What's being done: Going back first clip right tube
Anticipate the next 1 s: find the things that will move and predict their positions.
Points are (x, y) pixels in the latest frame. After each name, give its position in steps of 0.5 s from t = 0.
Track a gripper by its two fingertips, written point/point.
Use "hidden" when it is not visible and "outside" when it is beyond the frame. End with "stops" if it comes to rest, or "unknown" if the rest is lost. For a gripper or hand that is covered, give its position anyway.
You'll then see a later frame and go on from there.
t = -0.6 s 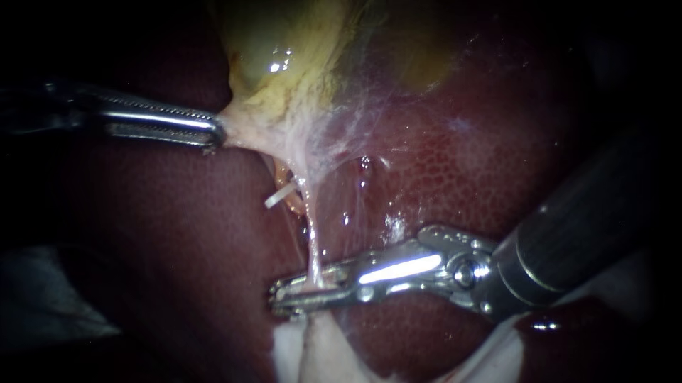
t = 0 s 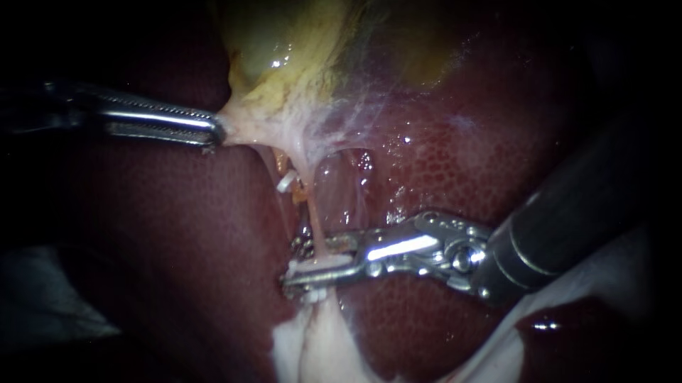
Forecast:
right gripper: (293, 245)/(283, 285) (343, 218)/(335, 266) (406, 184)/(400, 247)

